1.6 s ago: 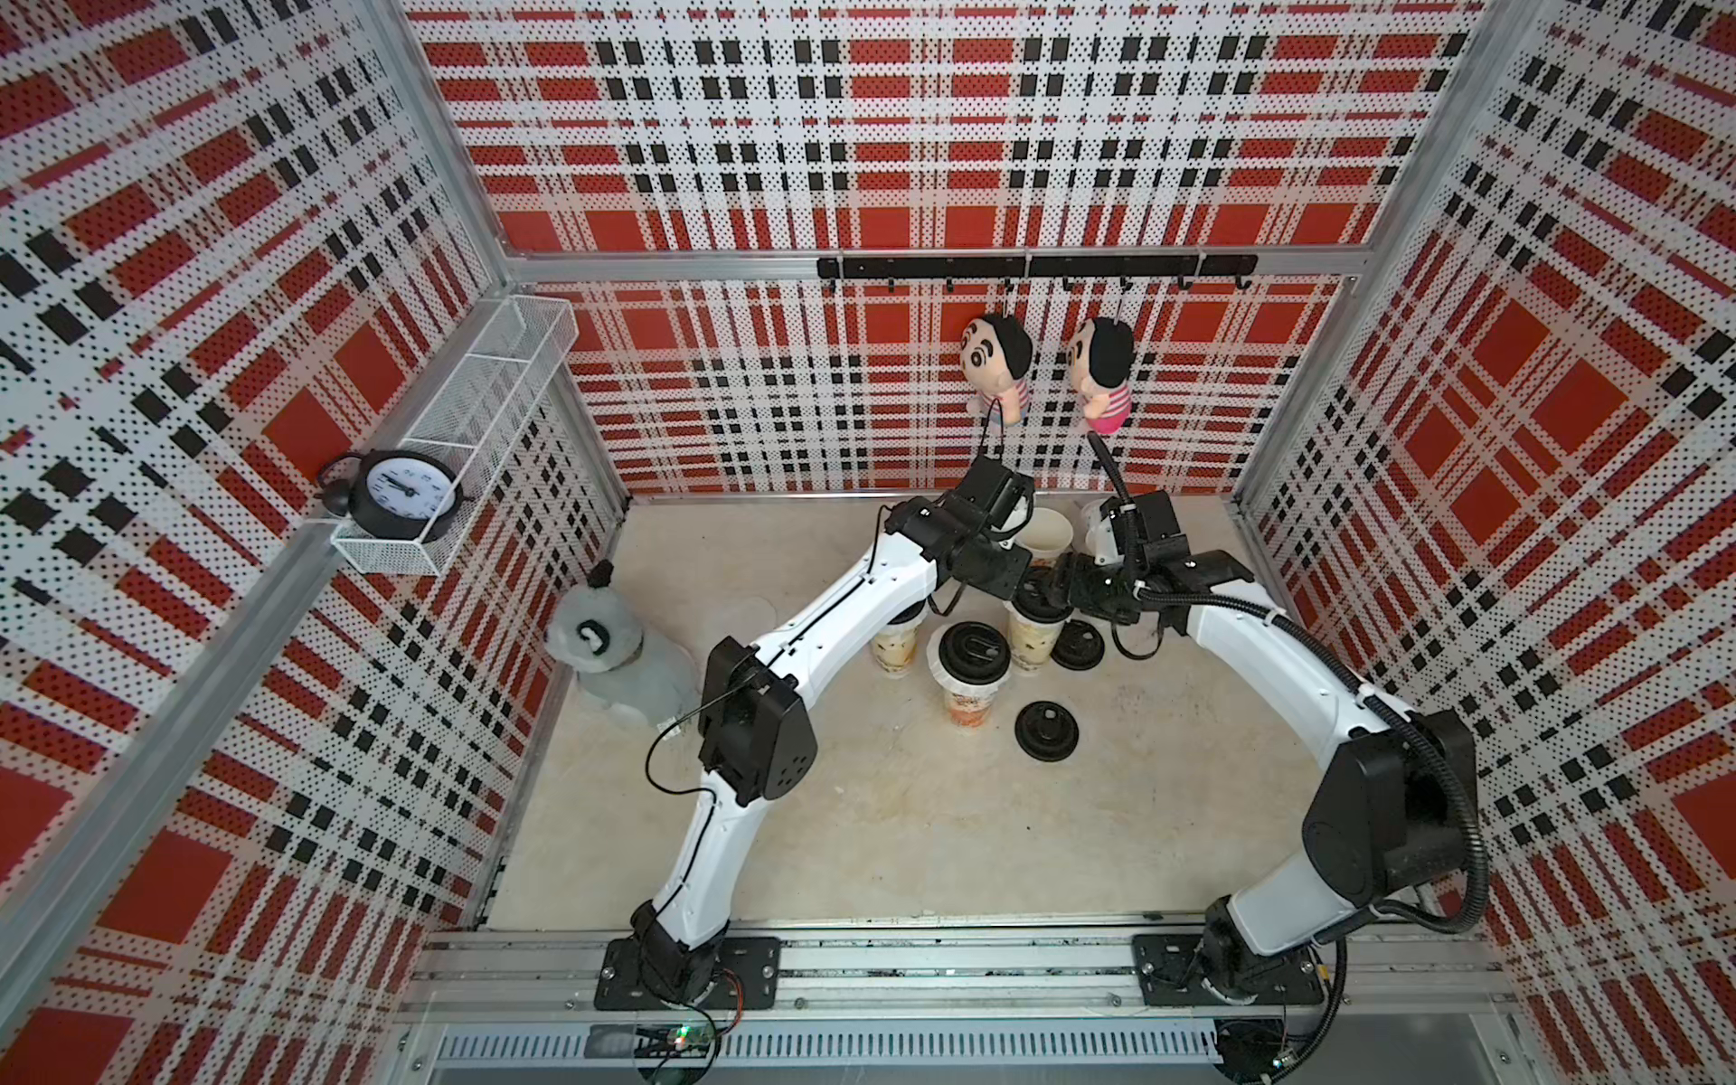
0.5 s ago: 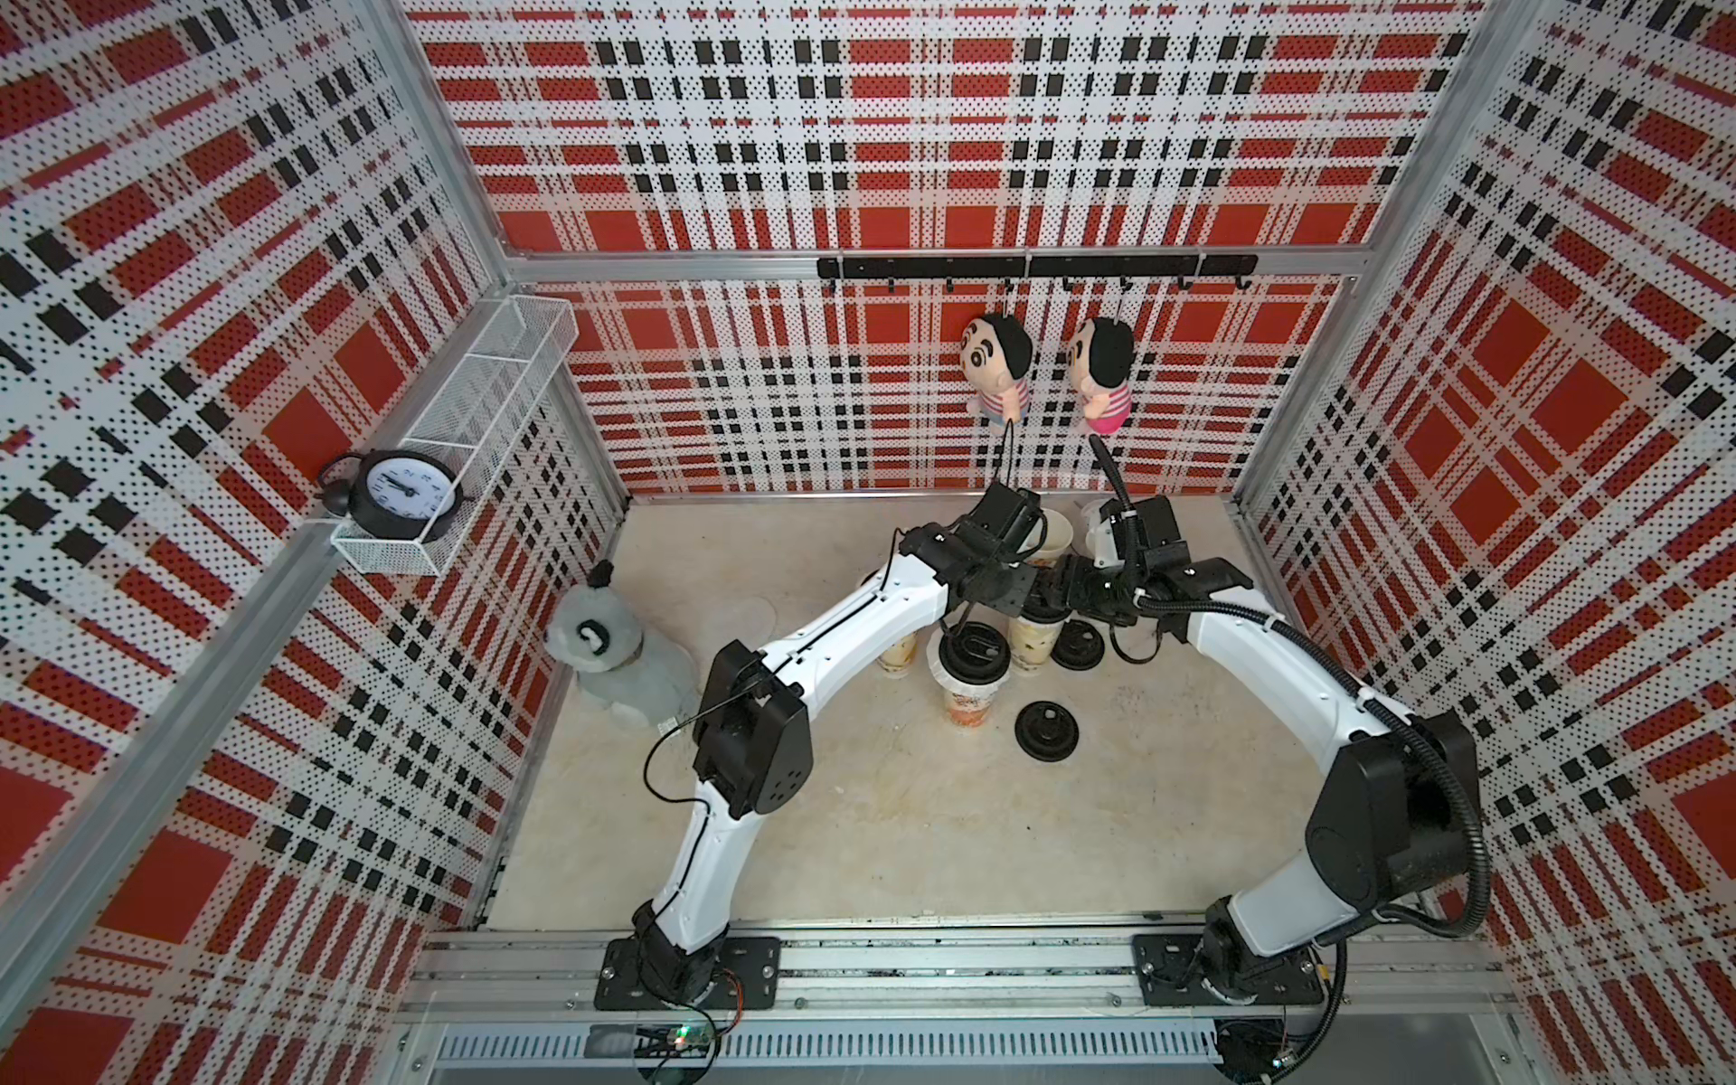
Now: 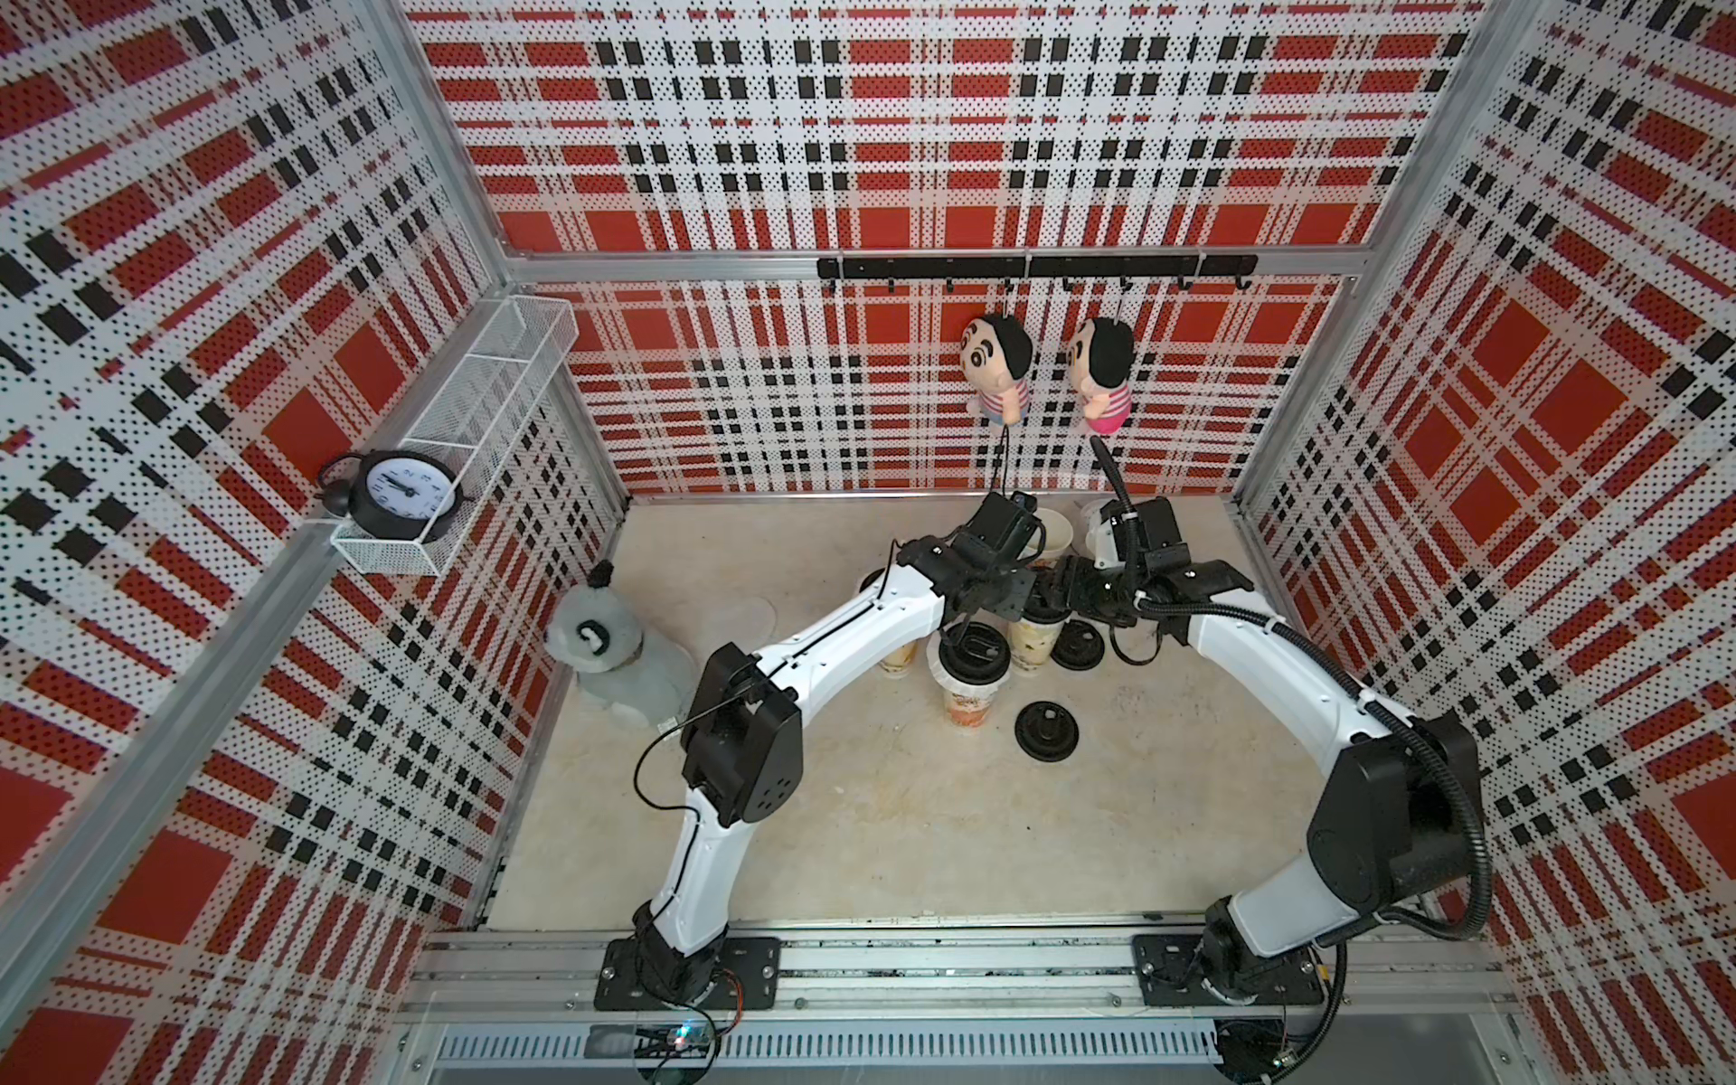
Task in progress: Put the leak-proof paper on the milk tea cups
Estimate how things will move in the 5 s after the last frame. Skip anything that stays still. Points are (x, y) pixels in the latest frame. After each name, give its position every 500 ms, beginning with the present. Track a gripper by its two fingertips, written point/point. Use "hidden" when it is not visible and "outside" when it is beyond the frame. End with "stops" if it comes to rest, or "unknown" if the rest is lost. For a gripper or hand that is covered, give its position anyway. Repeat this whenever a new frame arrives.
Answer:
orange printed milk tea cup: (1101, 572) (1101, 572) (1101, 572) (1101, 572) (1101, 572) (1101, 572) (1101, 572) (1101, 572) (1107, 582) (1127, 610) (1131, 631)
robot's left gripper: (1002, 586)/(1017, 593) (993, 573)/(1019, 585) (1001, 547)/(1029, 557) (992, 532)/(1022, 543) (955, 535)/(1006, 551) (897, 513)/(960, 524) (889, 516)/(953, 526) stops
robot's right gripper: (1044, 588)/(1082, 600) (1045, 587)/(1082, 600) (1045, 584)/(1083, 598) (1046, 570)/(1089, 584) (1076, 537)/(1145, 550) (1085, 554)/(1151, 562) (1083, 555)/(1147, 563) (1084, 552)/(1142, 560) (1090, 558)/(1145, 566) (1111, 577)/(1166, 587) (1131, 604)/(1188, 616)

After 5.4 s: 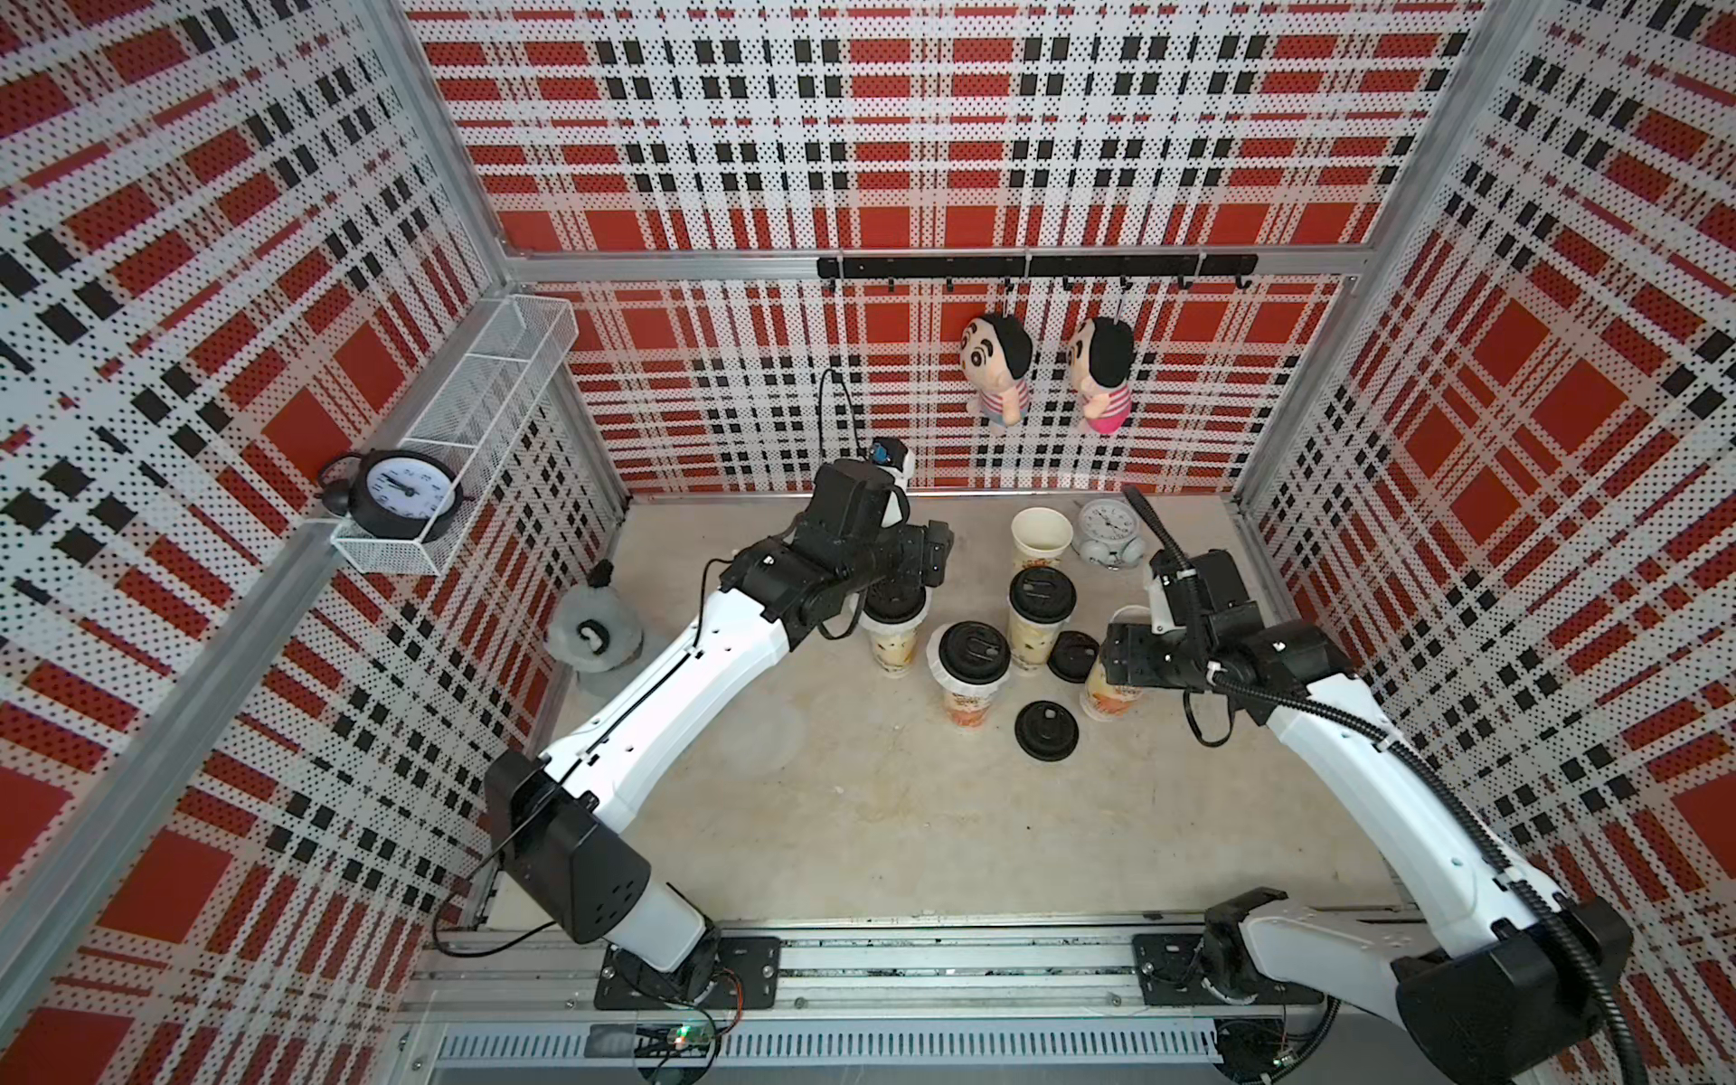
orange printed milk tea cup: (1115, 665) (1074, 735) (990, 770) (962, 753) (934, 736) (906, 719) stops
robot's left gripper: (889, 528)/(950, 538) (890, 533)/(950, 542) (823, 547)/(884, 544) (762, 576)/(823, 565) (749, 590)/(809, 579) (750, 601)/(811, 590) (728, 618)/(784, 602) (716, 629)/(751, 613) (698, 624)/(729, 605) (695, 637)/(724, 619) (697, 633)/(716, 622)
robot's right gripper: (1102, 654)/(1161, 657) (1061, 740)/(1115, 723) (973, 785)/(1018, 746) (886, 748)/(935, 713) (872, 734)/(926, 704) (866, 730)/(934, 697) (863, 706)/(934, 675) (865, 671)/(935, 640) (894, 648)/(959, 623) stops

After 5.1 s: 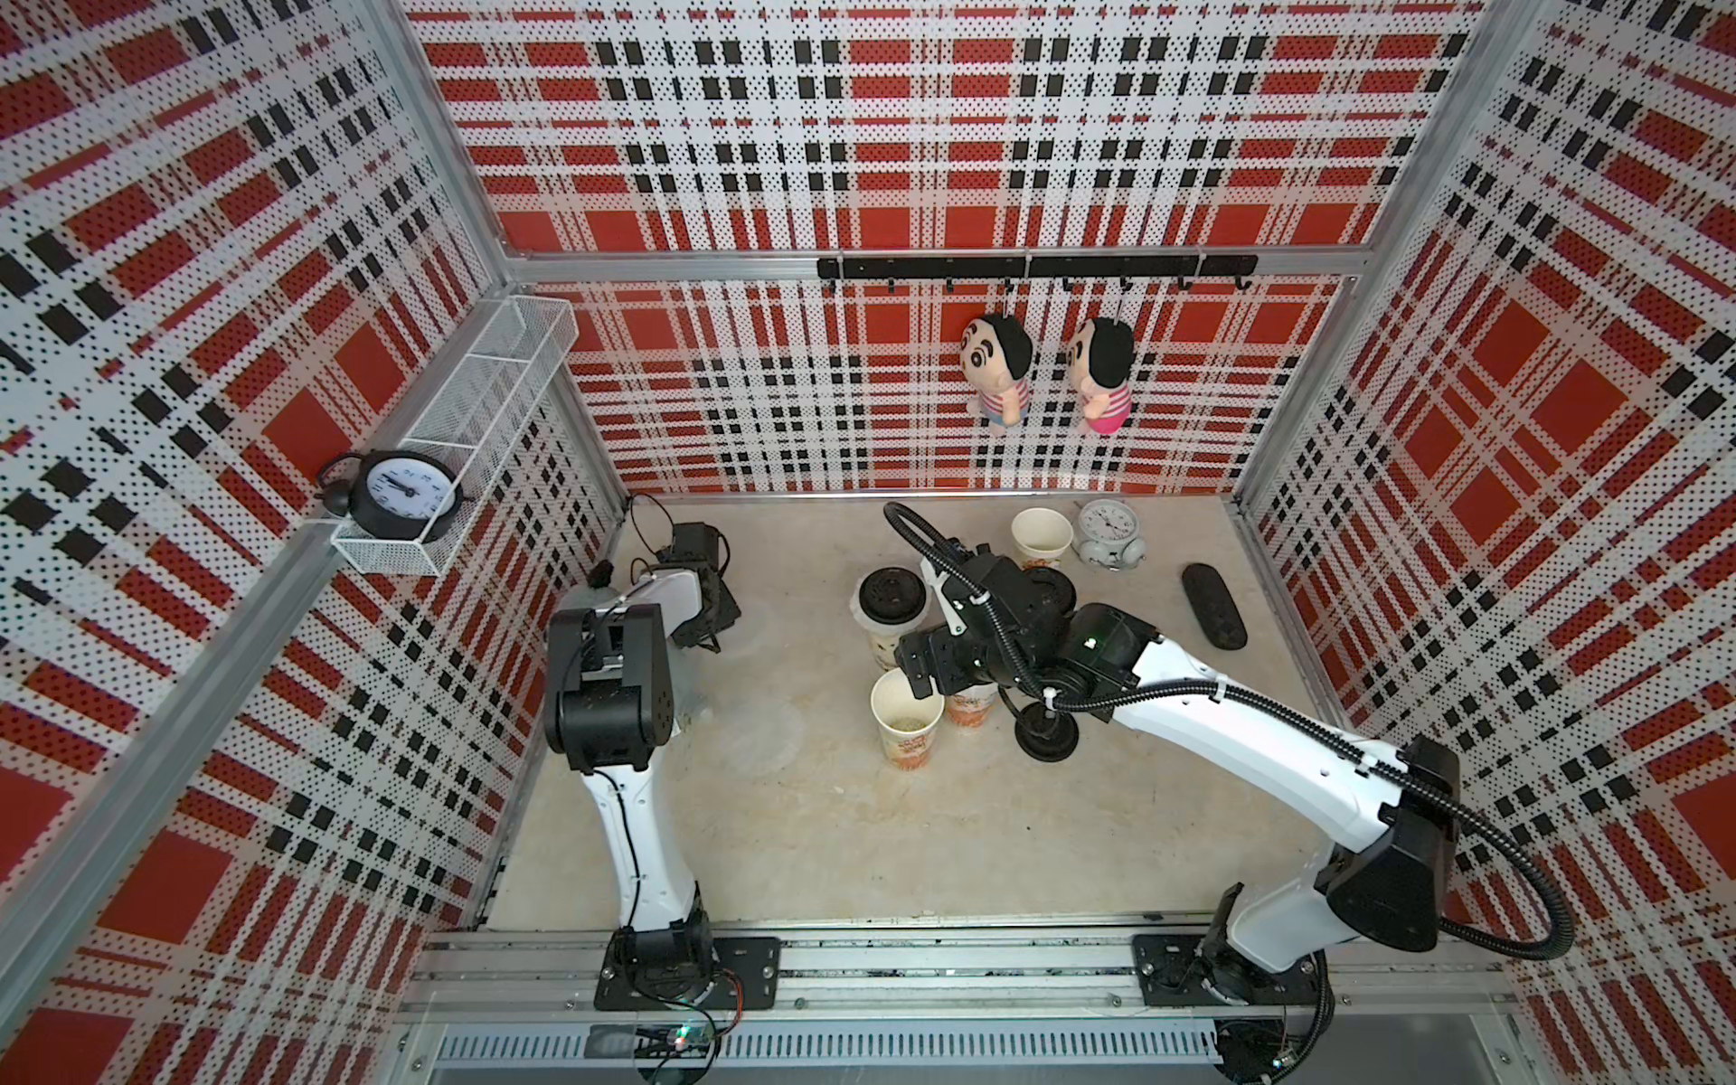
round translucent leak-proof paper: (746, 624) (746, 624) (773, 624) (793, 624) (807, 624) (808, 624) (808, 624) (808, 609) (854, 619) (931, 653) (914, 676)
robot's left gripper: (697, 632)/(715, 622) (706, 627)/(707, 627) (747, 624)/(749, 623) (761, 636)/(782, 630) (781, 630)/(807, 624) (776, 629)/(805, 623) (779, 635)/(798, 631) (784, 635)/(786, 634) (796, 534)/(798, 534) (948, 646)/(950, 646) (884, 687)/(885, 687)
robot's right gripper: (900, 654)/(964, 629) (913, 647)/(979, 624) (925, 643)/(993, 622) (930, 643)/(1000, 622) (927, 647)/(997, 625) (930, 646)/(1000, 626) (929, 645)/(998, 624) (936, 639)/(1006, 620) (963, 623)/(1035, 608) (1043, 591)/(1120, 592) (1045, 607)/(1121, 607)

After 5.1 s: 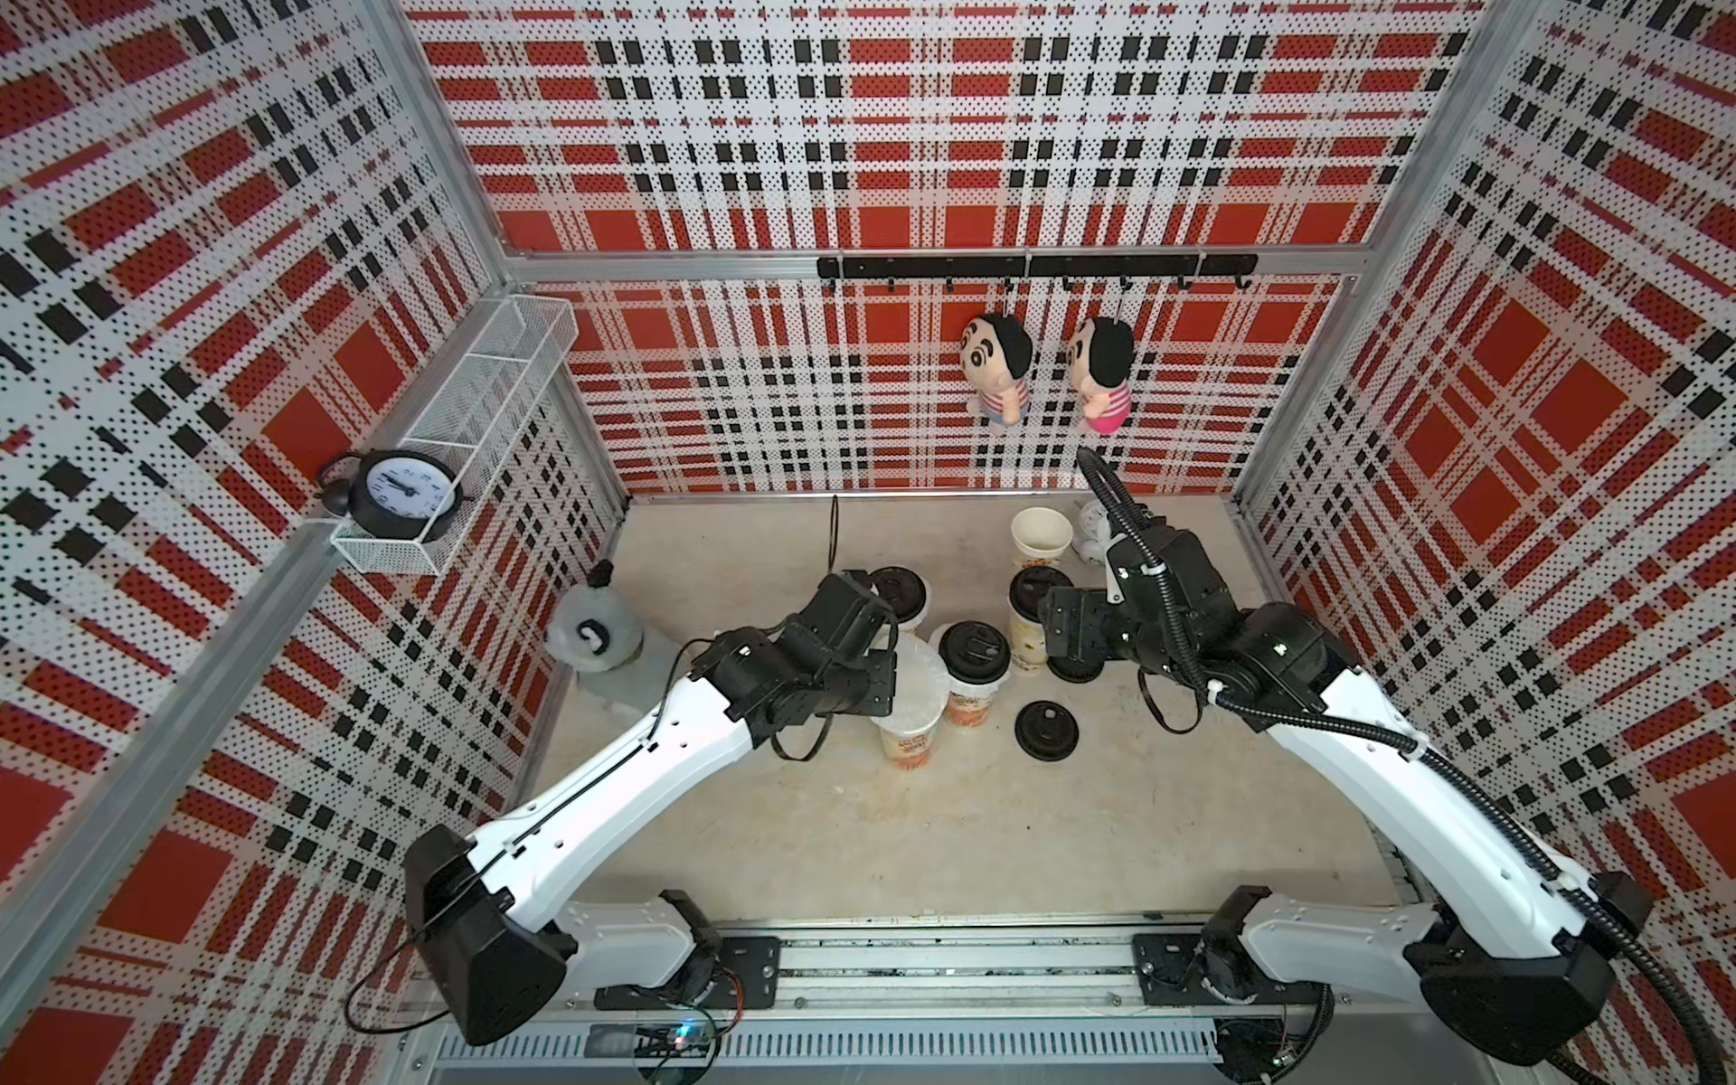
robot's left gripper: (878, 681)/(880, 681) (882, 691)/(885, 691) (878, 700)/(890, 701) (866, 696)/(897, 697) (859, 699)/(901, 701) (851, 677)/(904, 679) (814, 611)/(873, 605) (810, 613)/(868, 608) (812, 613)/(869, 609) stops
robot's right gripper: (1044, 607)/(1119, 608) (1039, 610)/(1114, 610) (1038, 611)/(1112, 611) (1037, 611)/(1111, 611) (1035, 611)/(1109, 611) (1061, 632)/(1135, 640) (1080, 722)/(1141, 738) (1060, 733)/(1111, 748) (1053, 728)/(1104, 742) (1051, 710)/(1100, 731) (1059, 721)/(1108, 743)

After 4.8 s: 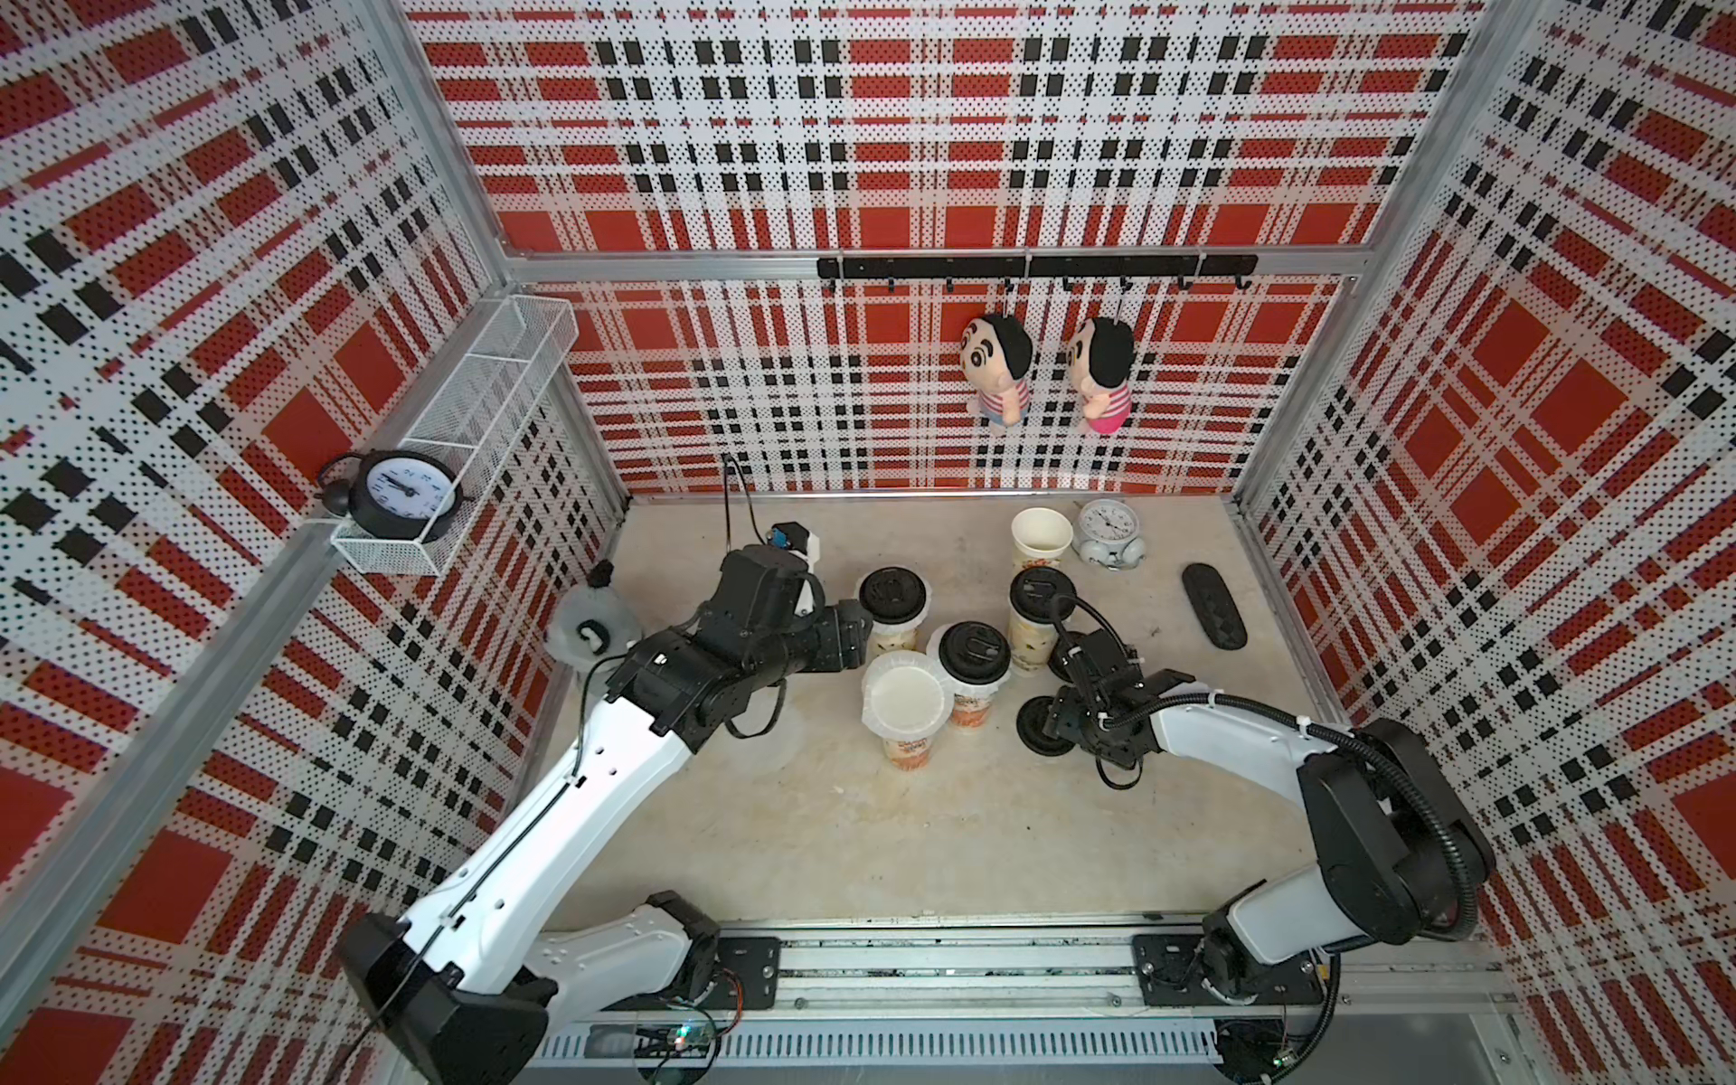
black cup lid: (1047, 724) (1059, 731) (1077, 741) stops
robot's right gripper: (1056, 723)/(1104, 745) (1086, 734)/(1140, 757) (1079, 726)/(1134, 748) (1055, 730)/(1113, 749) (1054, 735)/(1109, 752) (1055, 733)/(1106, 749) (1061, 729)/(1109, 745) (1074, 719)/(1132, 738) (1055, 738)/(1114, 753) stops

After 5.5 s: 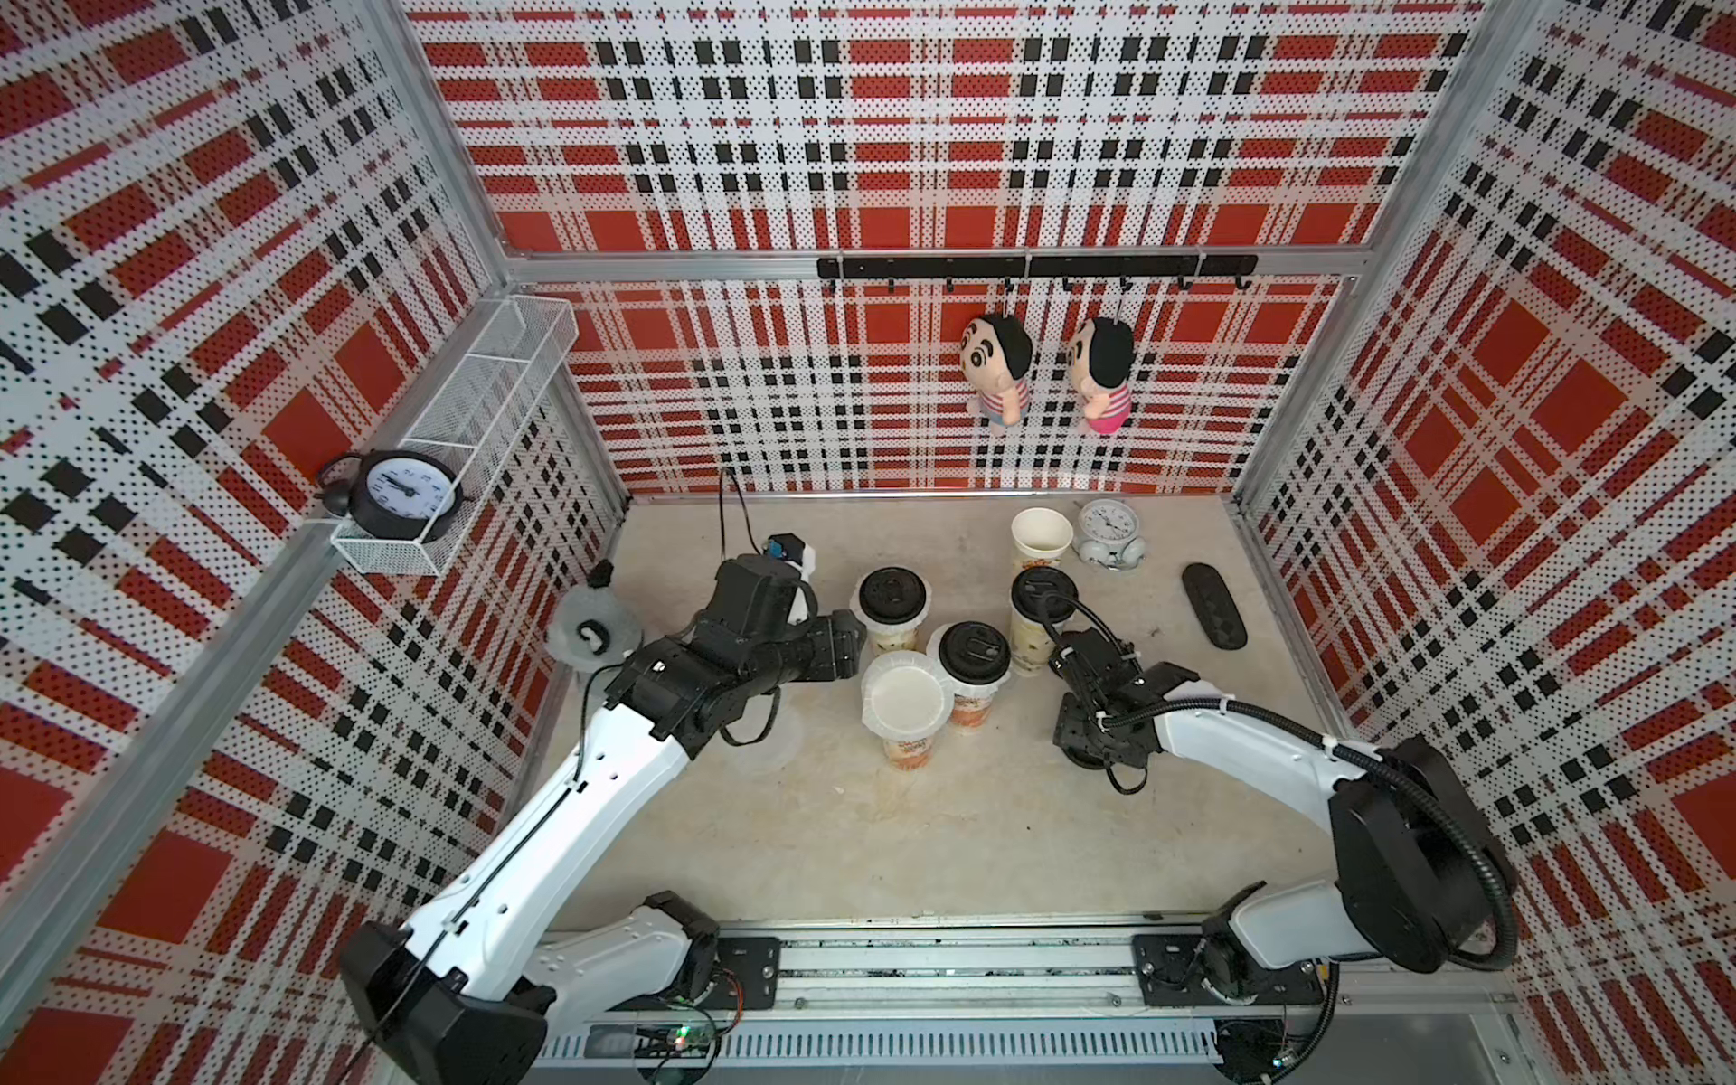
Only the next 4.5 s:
black cup lid: (1085, 738) (1071, 699) (973, 685) (925, 689) (903, 695) stops
robot's left gripper: (809, 633)/(863, 631) (801, 631)/(855, 627) (766, 625)/(821, 617) (761, 635)/(816, 626) (762, 637)/(816, 629) (762, 638)/(816, 630) (763, 639)/(816, 631) (765, 640)/(819, 632) (838, 676)/(895, 685) (851, 679)/(907, 690)
robot's right gripper: (1068, 730)/(1117, 744) (1069, 702)/(1122, 708) (955, 686)/(1007, 665) (898, 702)/(944, 673) (886, 703)/(931, 674) (887, 710)/(932, 680) (881, 712)/(935, 678) (877, 711)/(937, 674) (955, 669)/(1024, 651) (1001, 688)/(1066, 684)

